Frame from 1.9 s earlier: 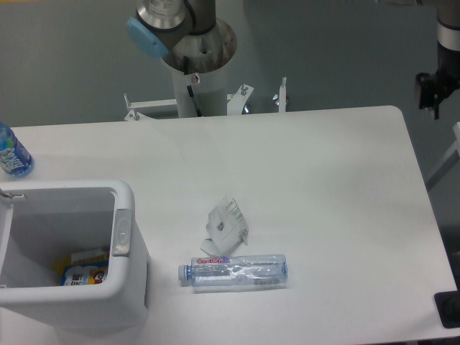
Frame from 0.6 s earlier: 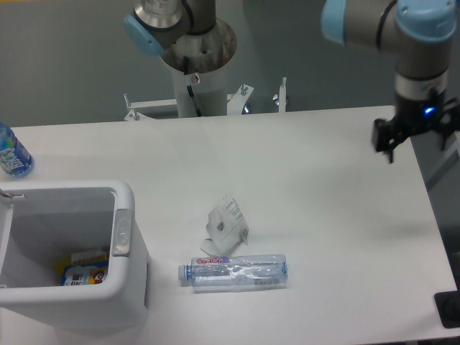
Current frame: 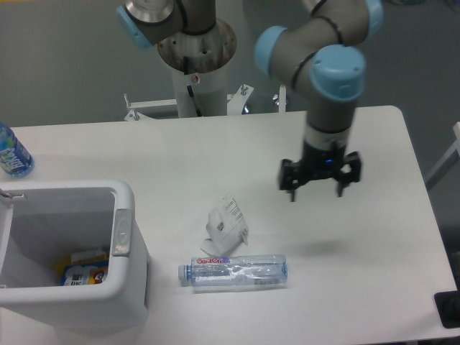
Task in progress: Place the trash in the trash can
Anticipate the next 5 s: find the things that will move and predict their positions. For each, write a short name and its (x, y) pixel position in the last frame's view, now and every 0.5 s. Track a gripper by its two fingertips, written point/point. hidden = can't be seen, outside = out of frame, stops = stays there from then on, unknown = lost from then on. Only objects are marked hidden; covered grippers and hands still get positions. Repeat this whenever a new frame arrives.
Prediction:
crumpled white plastic wrapper: (226, 227) (226, 227) (226, 227) (226, 229) (226, 231) (233, 233) (240, 234) (247, 234) (244, 222) (241, 210) (119, 221)
gripper: (339, 194)/(295, 199) (269, 193)/(227, 192) (244, 212)/(203, 208) (237, 221)/(198, 216) (228, 224)/(211, 222) (221, 223)/(221, 223) (227, 217)/(227, 217) (261, 217)/(261, 217) (304, 215)/(304, 215) (286, 170)/(286, 170) (112, 185)/(112, 185)

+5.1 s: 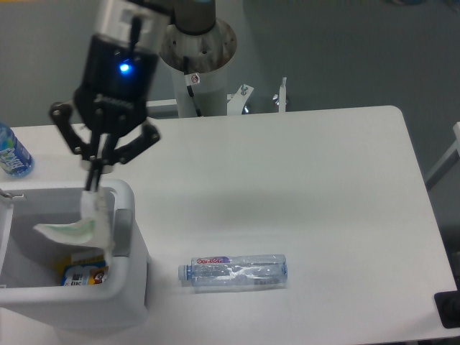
crumpled white plastic wrapper: (85, 225) (83, 251) (89, 264) stops
gripper: (89, 188)/(89, 188) (98, 197)/(32, 184) (137, 197)/(67, 191) (211, 192)/(147, 205) (288, 181)/(225, 198) (303, 205)/(245, 212) (307, 225)/(261, 215) (269, 250)/(232, 230) (252, 250)/(214, 235) (228, 262)/(206, 234) (224, 276)/(202, 246)

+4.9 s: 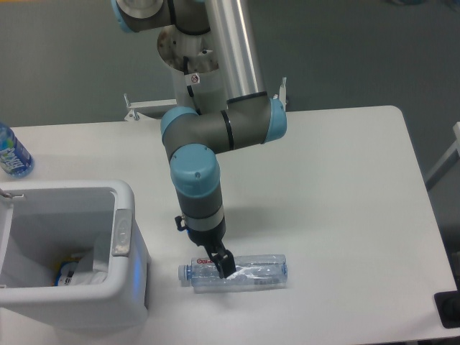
clear plastic bottle: (235, 272) (235, 272) (235, 270) (236, 264) (237, 251) (247, 242) (275, 234) (312, 231) (315, 225) (220, 219) (116, 223)
gripper: (224, 274)/(203, 244) (222, 280)/(202, 249) (218, 281)/(200, 250) (216, 281)/(198, 251) (214, 276)/(201, 255) (216, 277)/(203, 256) (256, 268)/(236, 253) (331, 269)/(295, 268) (357, 245)/(311, 256) (257, 225)/(206, 233) (105, 240)/(52, 239)

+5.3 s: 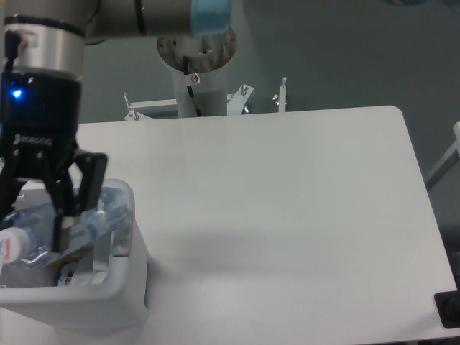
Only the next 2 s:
crumpled white plastic wrapper: (90, 267) (90, 269) (80, 268) stops
clear plastic bottle: (65, 230) (57, 251) (105, 249) (106, 239) (106, 239)
gripper: (52, 251)/(3, 245) (34, 260)/outside (52, 256)/outside (351, 201)/(288, 224) (412, 142)/(351, 155)

